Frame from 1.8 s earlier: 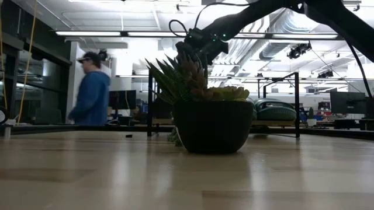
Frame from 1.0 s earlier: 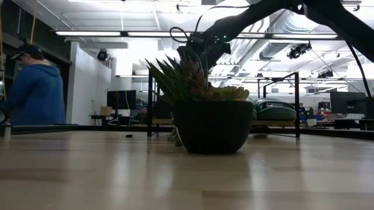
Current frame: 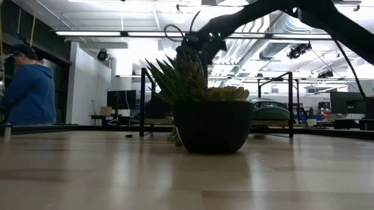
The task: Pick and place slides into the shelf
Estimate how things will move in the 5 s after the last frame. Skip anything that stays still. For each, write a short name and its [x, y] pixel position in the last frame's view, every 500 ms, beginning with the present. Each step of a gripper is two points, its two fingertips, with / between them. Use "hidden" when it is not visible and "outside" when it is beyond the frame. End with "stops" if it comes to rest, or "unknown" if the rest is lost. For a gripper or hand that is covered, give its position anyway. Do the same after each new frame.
robot's right gripper: [176, 85]/[181, 93] [172, 75]/[177, 79] [168, 81]/[174, 81] [166, 86]/[172, 85] [170, 87]/[175, 86] [163, 95]/[169, 94] [163, 98]/[169, 97] [165, 98]/[166, 98] [163, 93]/[164, 93] [163, 82]/[163, 82] [163, 84]/[164, 84]

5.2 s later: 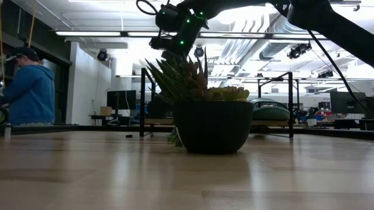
black slide sandal: [168, 105] [169, 103] [167, 100] [165, 97] [166, 96] [169, 96] [168, 97] [167, 99] [165, 100] [165, 100] [169, 100]
robot's right gripper: [163, 84]/[165, 84] [168, 97]/[171, 92] [168, 94]/[168, 94] [164, 93]/[164, 93] [166, 96]/[168, 95] [167, 96]/[174, 96] [160, 93]/[167, 95] [164, 95]/[170, 96] [167, 96]/[168, 96] [172, 95]/[172, 95] [178, 95]/[178, 95]

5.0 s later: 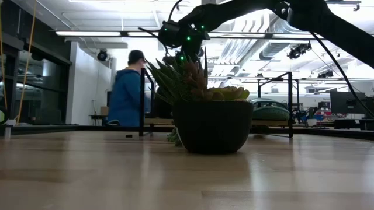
robot's right gripper: [178, 95]/[178, 95] [178, 99]/[178, 99] [171, 99]/[171, 99] [176, 99]/[176, 99] [180, 100]/[180, 100] [179, 98]/[179, 98] [177, 96]/[177, 96] [167, 97]/[172, 96] [167, 97]/[178, 94] [178, 92]/[189, 90] [182, 95]/[192, 93]

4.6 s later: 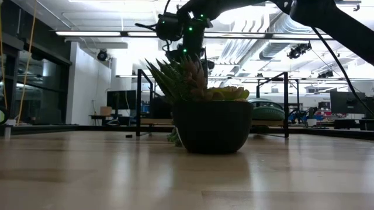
robot's right gripper: [180, 93]/[191, 90] [181, 99]/[192, 96] [169, 101]/[180, 99] [177, 103]/[188, 101] [155, 75]/[167, 79] [140, 6]/[148, 20] outside outside outside outside outside

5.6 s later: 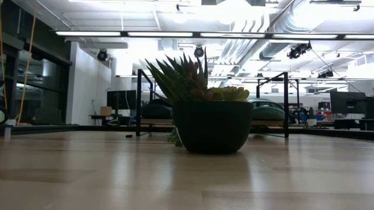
robot's left gripper: outside outside outside outside outside outside [98, 20]/[92, 9] [102, 43]/[98, 32] [102, 46]/[99, 38] [103, 59]/[100, 53] [103, 59]/[100, 52]
robot's right gripper: outside outside outside outside outside outside outside outside/[287, 12] [299, 60]/[287, 75] [305, 81]/[294, 94] [305, 81]/[293, 93]

